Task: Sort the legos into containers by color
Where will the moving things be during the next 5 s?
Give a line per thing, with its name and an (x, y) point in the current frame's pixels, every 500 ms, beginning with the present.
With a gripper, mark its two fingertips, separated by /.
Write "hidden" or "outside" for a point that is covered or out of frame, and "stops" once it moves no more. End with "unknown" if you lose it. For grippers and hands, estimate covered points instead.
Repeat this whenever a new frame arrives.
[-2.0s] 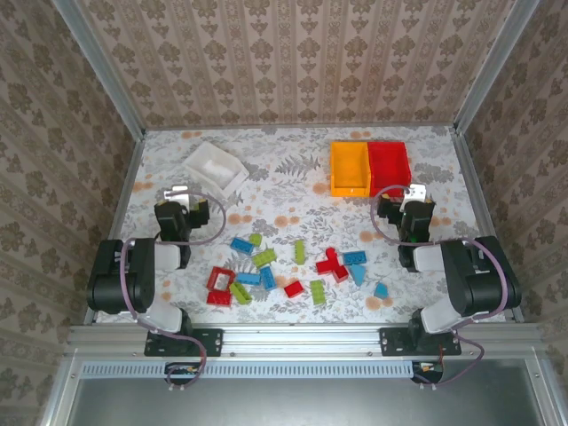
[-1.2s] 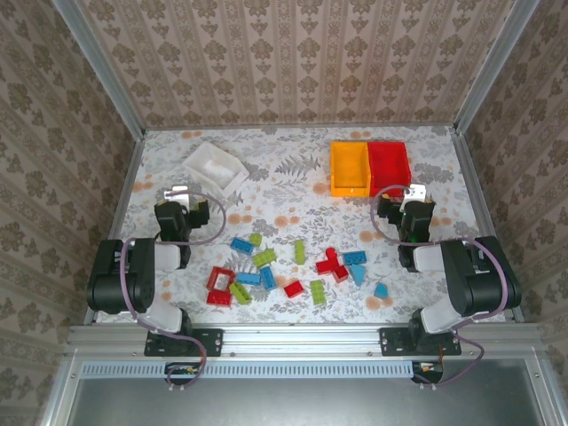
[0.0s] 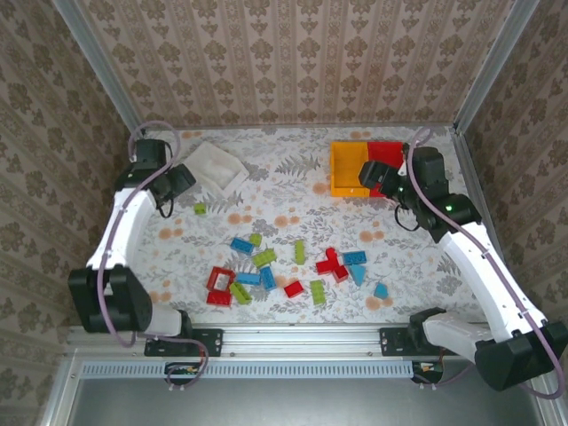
white bin: (216, 170) (216, 170) (216, 170) (219, 171) (231, 173) (255, 175) (264, 175) (264, 178) (263, 183) stops
yellow bin: (350, 169) (350, 169) (350, 169) (350, 169) (350, 169) (350, 169) (348, 168) (308, 182) (307, 182) (304, 184) (302, 184)
red bin: (389, 169) (389, 169) (389, 169) (389, 169) (389, 169) (389, 169) (388, 170) (350, 179) (348, 181) (345, 184) (343, 183)
robot's left gripper: (164, 194)/(185, 180) (179, 190)/(193, 181) (189, 178)/(205, 169) (196, 181)/(208, 175) (213, 174)/(215, 173) (245, 172)/(246, 172) (248, 172)/(249, 172) (247, 177)/(249, 176) (243, 182)/(248, 181) (237, 174)/(248, 172) (225, 182)/(237, 179)
robot's right gripper: (367, 170)/(395, 181) (352, 180)/(379, 188) (347, 177)/(374, 183) (356, 172)/(379, 180) (365, 157)/(387, 165) (365, 160)/(381, 164) (363, 167)/(369, 168) (326, 179)/(332, 179) (323, 180)/(330, 180) (320, 183)/(328, 184) (312, 174)/(327, 175)

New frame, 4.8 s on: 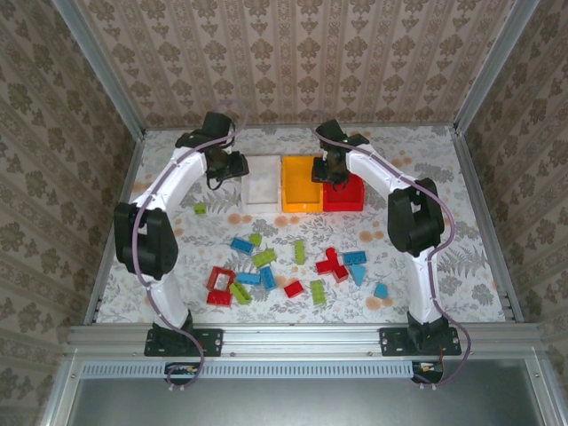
long blue brick: (242, 246) (242, 246) (242, 246) (242, 246) (243, 245) (249, 230) (260, 196) (264, 189) (261, 191) stops
robot's left gripper: (231, 175)/(243, 172) (217, 200)/(229, 196) (217, 244)/(230, 230) (231, 252)/(241, 234) (235, 250)/(241, 237) (234, 237)/(239, 230) (253, 174)/(261, 170) (257, 188)/(266, 187) (254, 187)/(269, 186) (200, 208)/(218, 201) (178, 248)/(195, 239)
robot's right gripper: (317, 179)/(327, 180) (314, 169)/(332, 171) (296, 221)/(313, 210) (290, 244)/(304, 228) (288, 245)/(302, 229) (288, 238)/(303, 223) (296, 193)/(316, 185) (298, 189)/(318, 183) (304, 203)/(324, 197) (247, 253)/(256, 240) (232, 258)/(240, 246)

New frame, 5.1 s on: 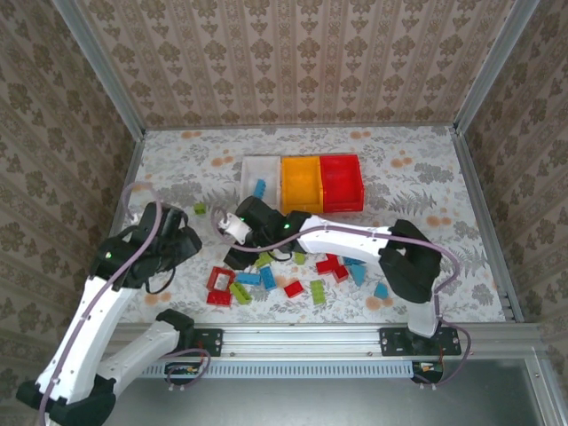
red window frame brick: (220, 280) (220, 280) (220, 280) (229, 265) (251, 227) (277, 192) (300, 187) (303, 193) stops
long green brick: (299, 252) (299, 252) (299, 252) (299, 252) (299, 252) (299, 252) (299, 252) (299, 252) (299, 252) (299, 252) (309, 237)
robot's left gripper: (175, 251)/(192, 241) (162, 269)/(178, 257) (161, 275)/(178, 264) (163, 276)/(179, 265) (171, 269)/(186, 258) (221, 228)/(237, 223) (253, 213)/(270, 212) (252, 219)/(269, 218) (239, 225)/(257, 224) (223, 241)/(240, 239) (221, 243)/(238, 241)
robot's right gripper: (227, 261)/(234, 249) (216, 276)/(221, 266) (220, 272)/(224, 266) (223, 269)/(224, 268) (228, 249)/(228, 248) (295, 180)/(296, 180) (312, 186)/(313, 186) (306, 191)/(313, 192) (295, 196)/(317, 196) (293, 242)/(314, 243) (298, 245)/(303, 245)

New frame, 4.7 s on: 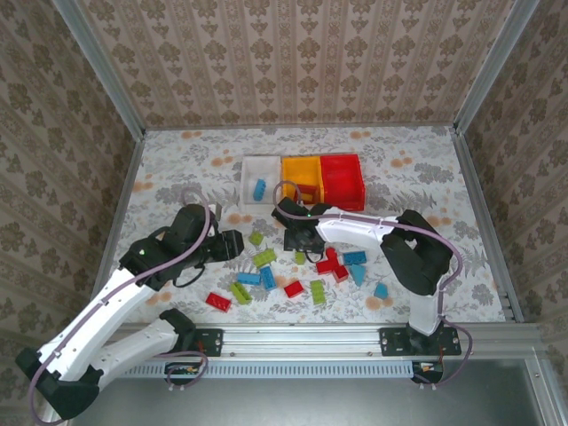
long green brick: (299, 252) (316, 227) (333, 201) (335, 194) hidden (336, 193) stops
robot's left gripper: (222, 242)/(239, 240) (225, 240)/(242, 238) (280, 202)/(298, 205) (274, 212)/(291, 214) (235, 246)/(252, 242) (243, 275)/(255, 260) (250, 281)/(256, 267) (251, 284)/(257, 270) (250, 287)/(255, 275) (248, 253)/(251, 246) (258, 191)/(264, 188)
robot's right gripper: (293, 244)/(311, 245) (304, 236)/(308, 237) (336, 185)/(341, 186) (329, 183)/(345, 186) (300, 208)/(318, 203) (282, 269)/(294, 252) (286, 272)/(296, 252) (287, 272)/(298, 252) (287, 272)/(298, 253) (291, 259)/(304, 243) (296, 221)/(313, 211)

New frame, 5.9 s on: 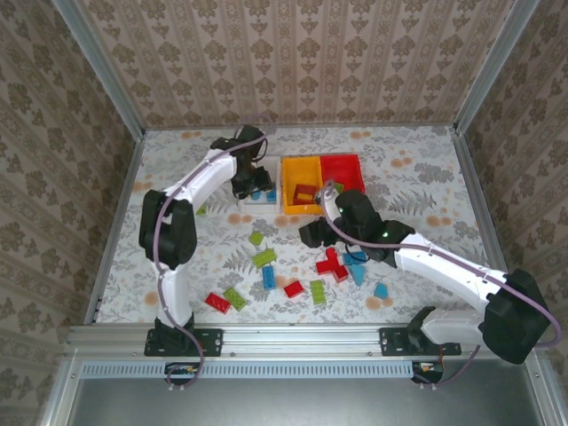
long red brick: (217, 303) (217, 303) hidden hidden hidden hidden hidden hidden hidden (296, 178) (296, 178)
long green brick: (234, 298) hidden (234, 298) (239, 297) (250, 289) (261, 280) stops
robot's left gripper: (251, 195)/(265, 191) (192, 214)/(208, 206) (145, 250)/(161, 239) (142, 256)/(159, 245) (160, 248)/(177, 237) (215, 218)/(229, 210) (251, 200)/(266, 197) (250, 198)/(266, 196) (194, 207)/(213, 199) (188, 205)/(208, 201) (192, 209)/(207, 207)
robot's right gripper: (301, 230)/(319, 220) (230, 304)/(239, 281) (204, 309)/(214, 286) (211, 305)/(217, 290) (227, 284)/(232, 275) (267, 194)/(276, 190) (289, 166)/(298, 166) (285, 167)/(302, 169) (271, 188)/(290, 182) (269, 199)/(288, 190) (263, 200)/(280, 192)

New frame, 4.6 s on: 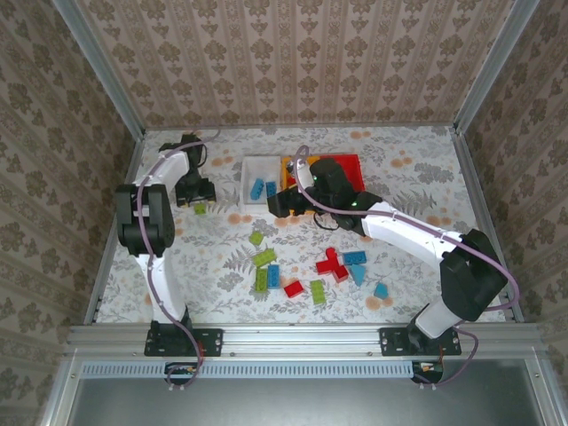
small green brick: (200, 209) (200, 209) (200, 209) hidden hidden hidden hidden (350, 192) stops
robot's left gripper: (189, 206)/(208, 203) (192, 209)/(206, 208) (196, 209)/(205, 209) (255, 162)/(265, 162) (327, 168)/(335, 169) (348, 178)/(356, 181) (344, 192)/(354, 194) (339, 188)/(355, 191) (268, 191)/(286, 189) (253, 233)/(269, 232) (257, 232)/(273, 231)
robot's right gripper: (268, 201)/(286, 192) (263, 200)/(280, 192) (264, 200)/(281, 192) (312, 173)/(334, 169) (357, 178)/(382, 180) (368, 188)/(393, 191) (370, 190)/(395, 194) (368, 194)/(393, 196) (326, 238)/(347, 232) (322, 256)/(339, 251) (326, 254)/(335, 251)

